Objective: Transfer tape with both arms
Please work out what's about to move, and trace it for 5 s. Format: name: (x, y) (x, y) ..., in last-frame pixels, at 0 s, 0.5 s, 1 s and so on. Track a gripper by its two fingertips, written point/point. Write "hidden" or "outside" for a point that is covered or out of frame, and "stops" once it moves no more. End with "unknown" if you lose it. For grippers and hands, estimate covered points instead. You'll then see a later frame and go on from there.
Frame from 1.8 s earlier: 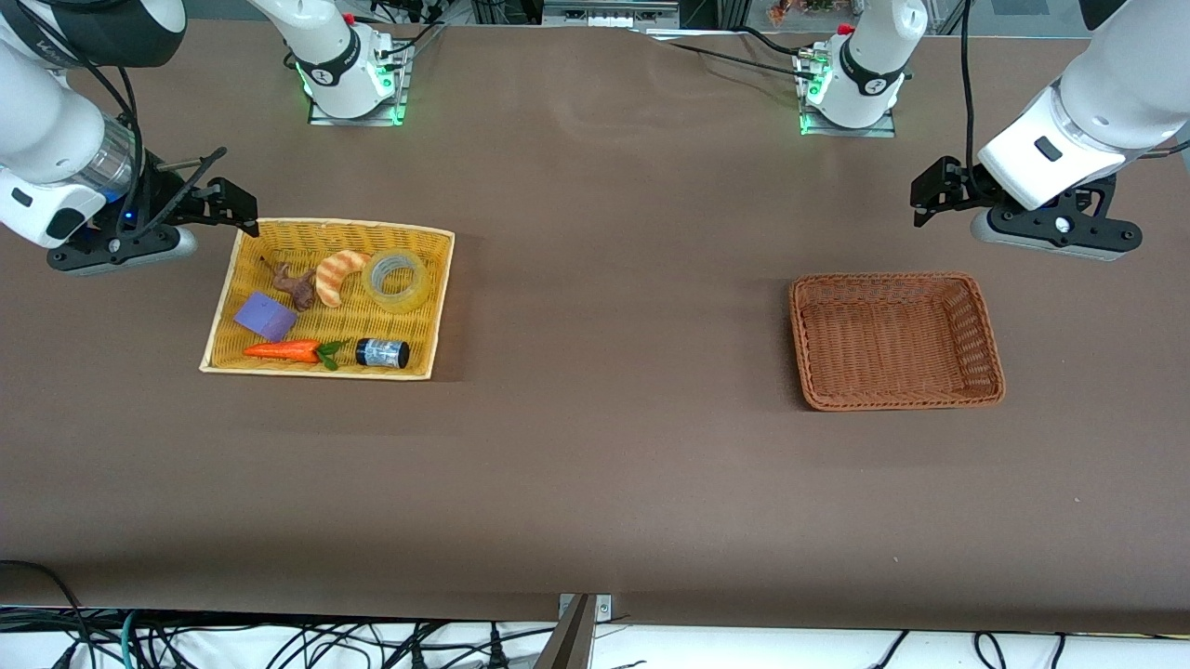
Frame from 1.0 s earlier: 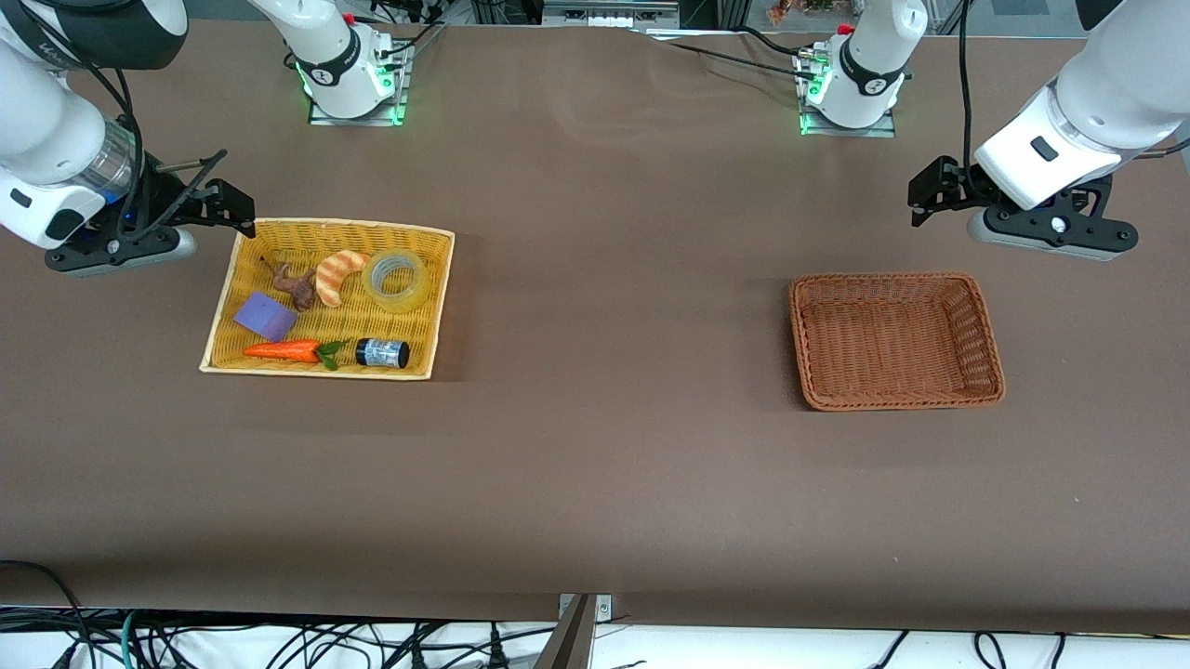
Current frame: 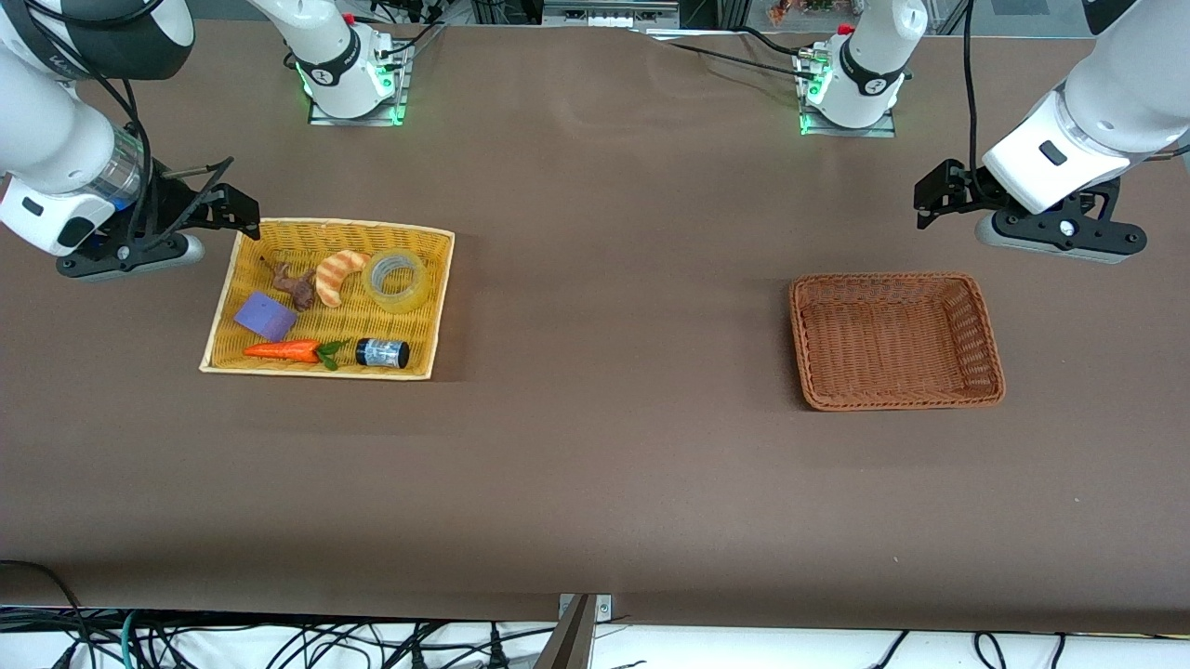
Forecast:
yellow tape roll: (394, 281) (394, 281) (394, 281) (394, 281) (394, 281) (394, 281) (394, 281) (395, 281) (399, 281) (501, 283) (611, 285)
robot's right gripper: (187, 247)/(254, 234) (189, 247)/(256, 234) (189, 247)/(256, 234) (190, 247)/(256, 234) (247, 268)/(309, 261) (326, 286)/(378, 280) (343, 276)/(390, 270) (361, 282)/(393, 278) (367, 282)/(378, 281) (369, 277)/(381, 276) (570, 272)/(582, 272)

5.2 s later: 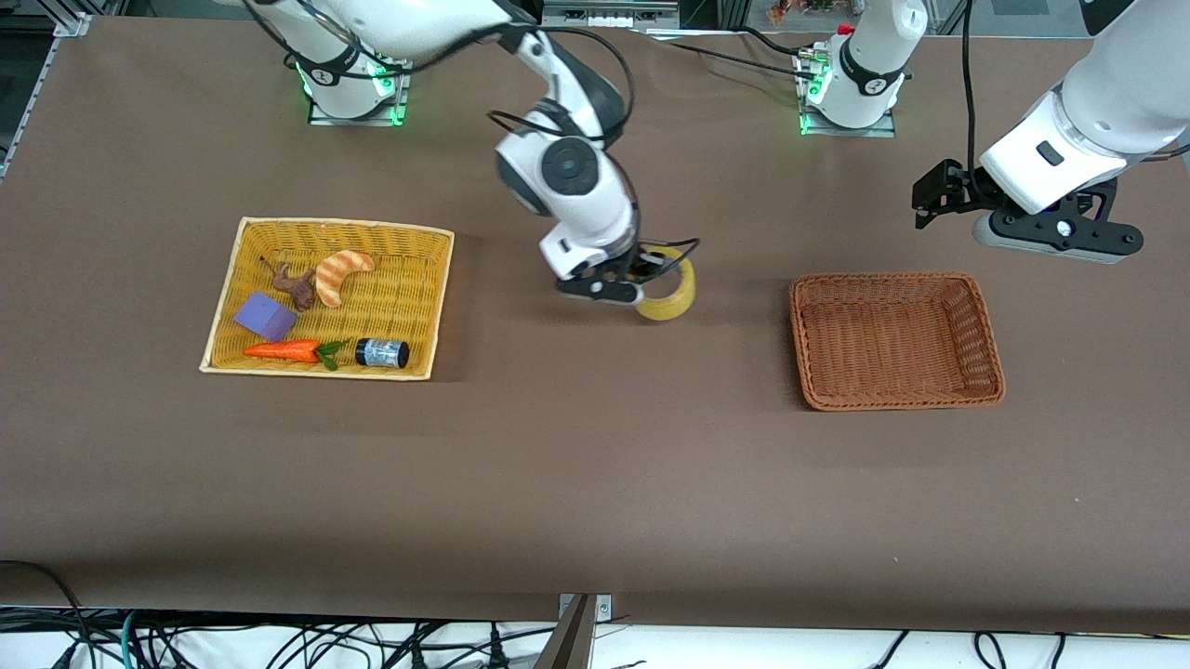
yellow tape roll: (664, 286) (672, 295) (666, 309) (664, 312) (664, 312) (664, 312) (664, 312) (686, 310) (742, 304) (858, 325) (881, 345)
robot's left gripper: (921, 221)/(998, 233) (921, 221)/(998, 233) (912, 222)/(988, 235) (864, 226)/(934, 244) (793, 274)/(851, 293) (701, 299)/(752, 314) (668, 303)/(712, 315) (682, 316)/(694, 319) (748, 308)/(761, 310) (915, 330)/(929, 334) (890, 354)/(901, 359)
robot's right gripper: (631, 276)/(642, 277) (643, 283)/(654, 285) (628, 286)/(663, 294) (465, 283)/(525, 288) (178, 234)/(247, 217) (127, 239)/(198, 223) (125, 246)/(197, 229) (136, 243)/(208, 232) (138, 244)/(210, 233) (148, 251)/(218, 241) (143, 240)/(213, 230)

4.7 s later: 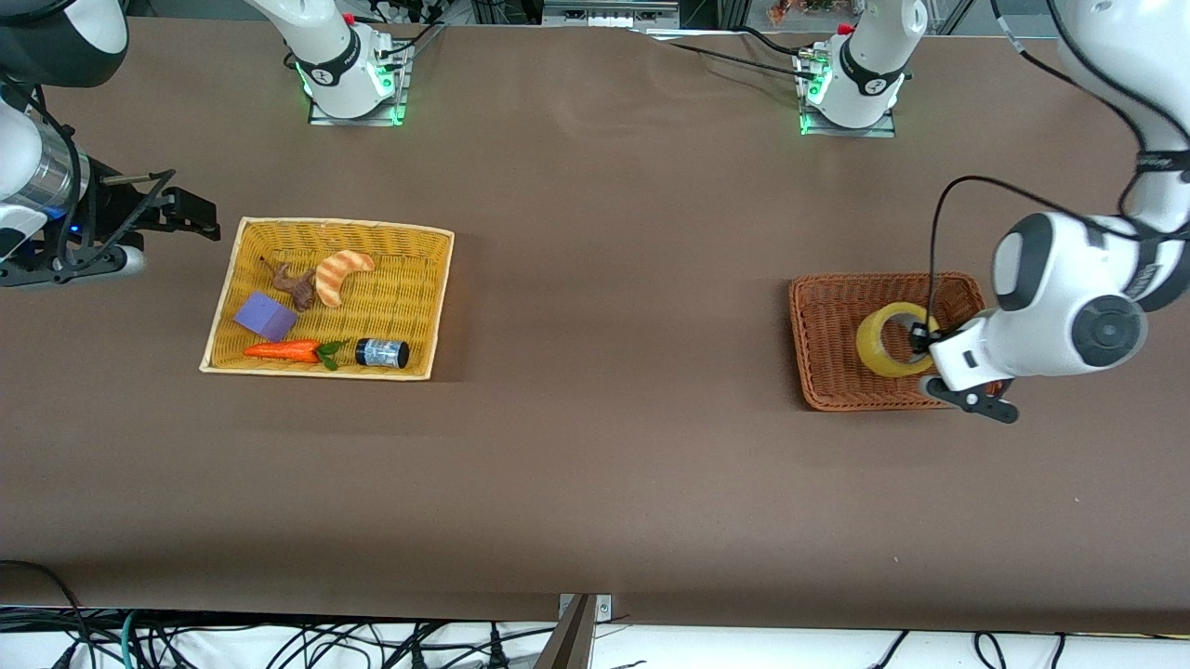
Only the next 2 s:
yellow tape roll: (896, 340) (870, 349) stops
robot's left gripper: (919, 346)/(931, 351) (885, 352)/(905, 362) (887, 326)/(946, 354) (964, 265)/(1043, 285) (943, 240)/(1016, 247)
robot's right gripper: (145, 244)/(215, 234) (142, 250)/(214, 239) (137, 273)/(211, 263) stops

